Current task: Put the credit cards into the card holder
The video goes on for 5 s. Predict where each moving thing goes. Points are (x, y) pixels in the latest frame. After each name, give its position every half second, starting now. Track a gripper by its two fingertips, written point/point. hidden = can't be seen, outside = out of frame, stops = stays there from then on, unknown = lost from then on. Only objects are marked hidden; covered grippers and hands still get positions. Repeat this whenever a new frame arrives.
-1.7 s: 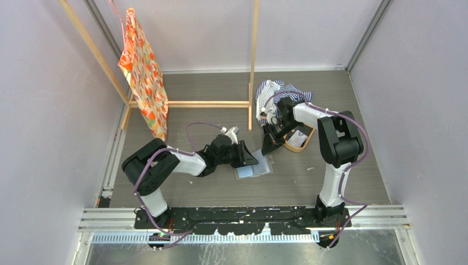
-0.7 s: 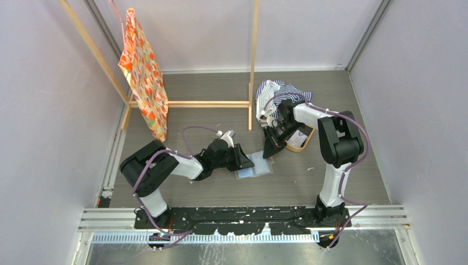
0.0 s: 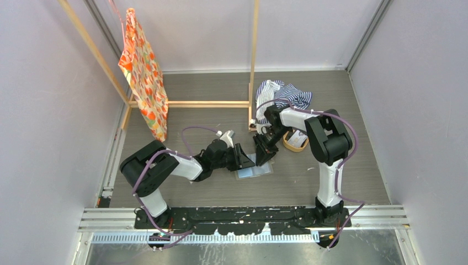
robot's left gripper: (250, 165)/(254, 164) (248, 167)/(252, 166) (251, 166)/(259, 171) (248, 168)/(256, 174) (248, 168)/(255, 174) (249, 168)/(255, 173) (249, 169)/(253, 172) (250, 169)/(253, 172) (242, 168)/(252, 174) (241, 164)/(254, 170) (234, 149)/(249, 154)
robot's right gripper: (257, 165)/(259, 165) (254, 163)/(256, 163) (254, 161)/(255, 162) (253, 161)/(255, 162) (253, 161)/(255, 162) (253, 161)/(255, 161) (255, 155)/(257, 155) (263, 153)/(263, 153) (249, 163)/(249, 163) (248, 156)/(248, 155) (285, 119)/(299, 109)

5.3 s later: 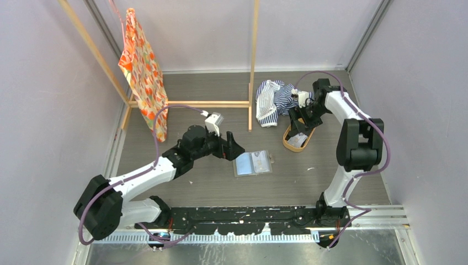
white credit card: (297, 138) (297, 138) (297, 138) (292, 141) (290, 142) (288, 143) (298, 140) stops
robot's left gripper: (230, 144)/(244, 150) (241, 154)/(253, 156) (246, 153)/(256, 154) (247, 152)/(257, 152) (252, 148)/(261, 148) (257, 147)/(266, 147) (266, 145)/(273, 146) (263, 148)/(271, 148) stops
robot's right gripper: (292, 136)/(304, 131) (294, 134)/(305, 131) (292, 136)/(303, 134) (290, 138)/(298, 136) (289, 136)/(294, 135) (288, 137)/(290, 137) (288, 139)/(292, 139) (295, 131)/(306, 128) (293, 137)/(304, 131) stops

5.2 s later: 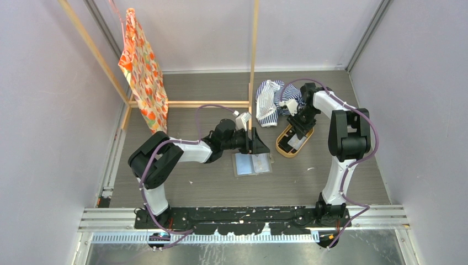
white credit card: (296, 141) (296, 142) (296, 142) (294, 143) (290, 145) (287, 146) (288, 147) (288, 146) (287, 147) stops
robot's left gripper: (262, 150)/(269, 150) (261, 151)/(269, 151) (261, 151)/(269, 151) (262, 150)/(269, 150) (262, 150)/(269, 150) (269, 143)/(274, 142) (283, 147)/(287, 147) (280, 150)/(284, 150) (278, 150)/(282, 151) (273, 150)/(278, 151) (271, 149)/(277, 150)
robot's right gripper: (299, 139)/(303, 135) (294, 141)/(299, 137) (292, 142)/(302, 135) (291, 143)/(300, 136) (287, 145)/(294, 141) (287, 144)/(293, 142) (287, 143)/(292, 142) (288, 140)/(292, 140) (288, 140)/(294, 140) (287, 143)/(292, 143) (286, 142)/(290, 143)

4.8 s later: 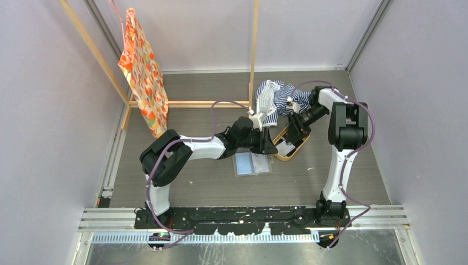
white credit card: (284, 147) (284, 147) (282, 146) (281, 147) (281, 147) (281, 147) (280, 147) (280, 148) (282, 148) (282, 144) (277, 133)
robot's left gripper: (272, 150)/(277, 151) (271, 148)/(276, 149) (270, 147)/(276, 148) (264, 139)/(271, 140) (266, 137)/(273, 140) (271, 134)/(275, 142) (276, 133)/(276, 142) (281, 138)/(280, 144) (281, 144)/(281, 145) (282, 140)/(282, 140) (274, 124)/(274, 124)
robot's right gripper: (286, 142)/(290, 143) (285, 141)/(288, 142) (284, 140)/(287, 142) (283, 140)/(285, 141) (282, 139)/(284, 141) (281, 140)/(283, 141) (281, 141)/(283, 142) (281, 141)/(283, 142) (281, 141)/(283, 142) (293, 131)/(296, 131) (296, 129)/(300, 129)

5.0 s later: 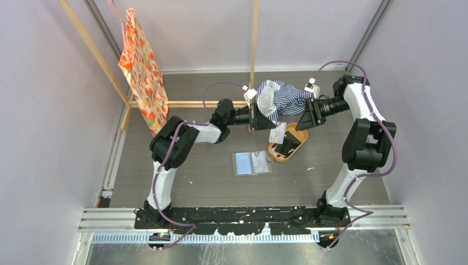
white credit card: (277, 132) (264, 136) (252, 149) (238, 161) (241, 159) (245, 158) (246, 158) (249, 160) stops
robot's left gripper: (275, 125)/(276, 125) (260, 132)/(260, 132) (250, 142)/(250, 142) (233, 152)/(233, 152) (237, 154)/(237, 154) (240, 152)/(240, 152) (242, 151)/(242, 151) (242, 154)/(242, 154) (244, 156)/(244, 156) stops
robot's right gripper: (296, 129)/(300, 129) (291, 132)/(294, 132) (281, 145)/(285, 143) (268, 156)/(268, 156) (265, 164)/(265, 164) stops

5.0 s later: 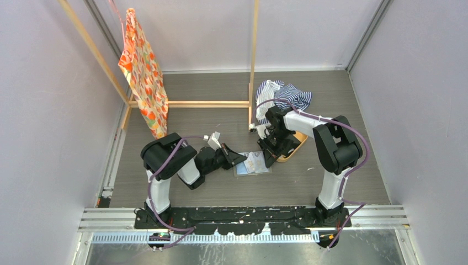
white credit card: (251, 163) (253, 163) (252, 163) (253, 165) (255, 166) (255, 168) (254, 167) (254, 166) (254, 166) (258, 166) (263, 165)
robot's left gripper: (246, 157)/(246, 157) (248, 157)/(248, 157) (248, 157)/(248, 157) (249, 159)/(250, 159) (253, 160)/(253, 159) (250, 160)/(255, 158) (246, 160)/(253, 158) (244, 161)/(245, 161) (244, 166)/(244, 166) (251, 165)/(251, 165) (255, 163)/(256, 163)

